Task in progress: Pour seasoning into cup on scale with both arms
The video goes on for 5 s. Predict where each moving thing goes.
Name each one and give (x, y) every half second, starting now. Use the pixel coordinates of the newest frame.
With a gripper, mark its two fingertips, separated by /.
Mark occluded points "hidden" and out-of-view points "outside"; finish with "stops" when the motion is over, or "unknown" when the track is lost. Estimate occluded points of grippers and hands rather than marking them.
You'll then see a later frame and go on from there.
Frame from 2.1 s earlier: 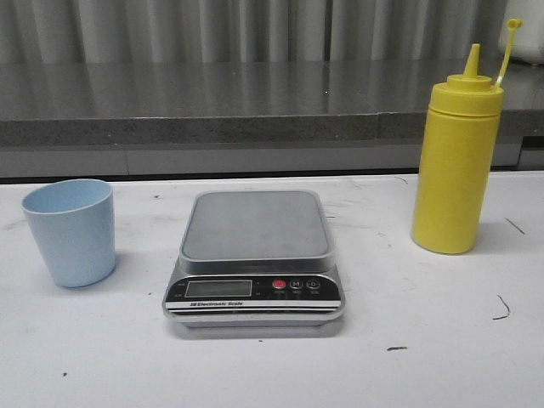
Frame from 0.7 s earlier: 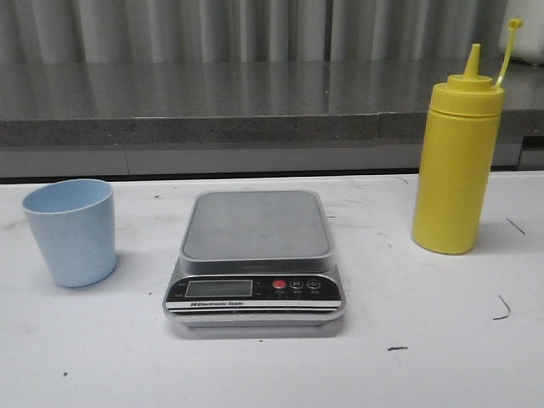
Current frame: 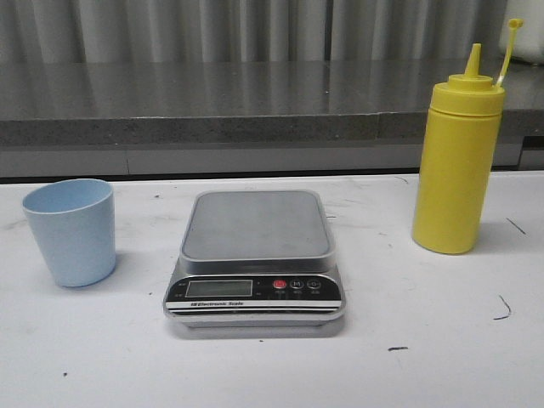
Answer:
light blue plastic cup: (73, 232) (73, 232) (73, 232) (73, 232) (73, 231) (100, 177) (135, 129) (229, 144) (238, 174) stops
robot's left gripper: outside outside outside outside/(32, 166) (16, 212)/(49, 220) (36, 207)/(39, 208) (95, 94)/(97, 95) (192, 126)/(194, 127) (199, 153)/(203, 153) (184, 117)/(216, 120) (106, 33)/(137, 34)

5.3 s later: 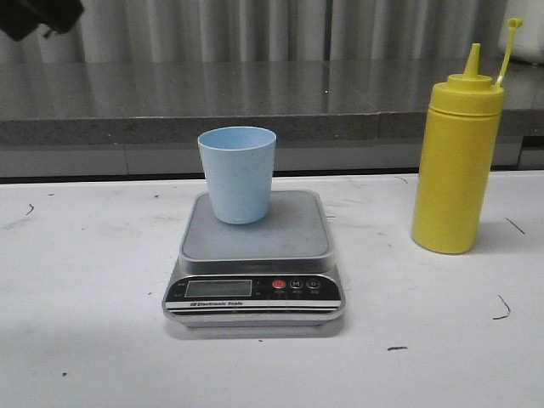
yellow squeeze bottle: (456, 159) (456, 159) (456, 159) (456, 159) (456, 159) (456, 159) (456, 159) (457, 158) (460, 137) (460, 77) (407, 52)
robot's left gripper: (18, 23)/(45, 22) outside outside stops
robot's right gripper: outside outside outside outside outside (509, 173)/outside (437, 195)/(499, 190) (416, 185)/(472, 183) (422, 183)/(466, 181) (436, 124)/(478, 108) (410, 85)/(426, 41)

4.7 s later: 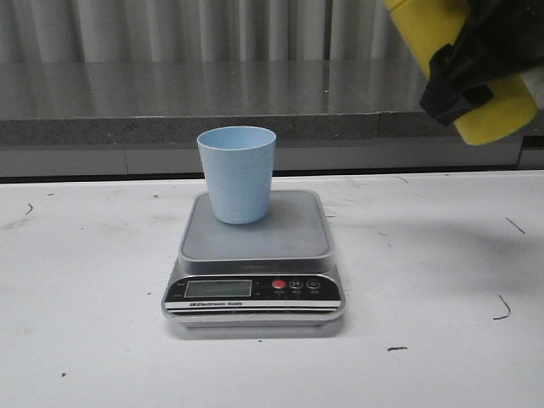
yellow squeeze bottle: (456, 49) (371, 54) (347, 44) (345, 42) (401, 74) (469, 101) (498, 130) (481, 142) (463, 152) (466, 154) (468, 154)
robot's right gripper: (434, 94)/(471, 66) (390, 94)/(393, 45) (375, 59)/(356, 11) (373, 55)/(354, 6) (408, 112)/(432, 70) (446, 142)/(490, 126) (466, 167)/(507, 160) (439, 168)/(477, 162) (424, 181)/(460, 176) (437, 187)/(488, 182) (511, 195)/outside

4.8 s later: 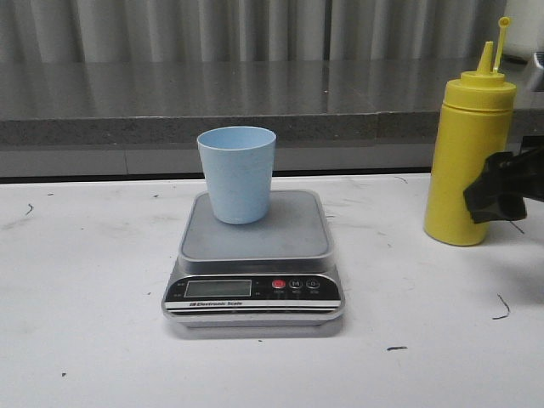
robot's right gripper: (481, 192)/(540, 190) outside outside outside stops

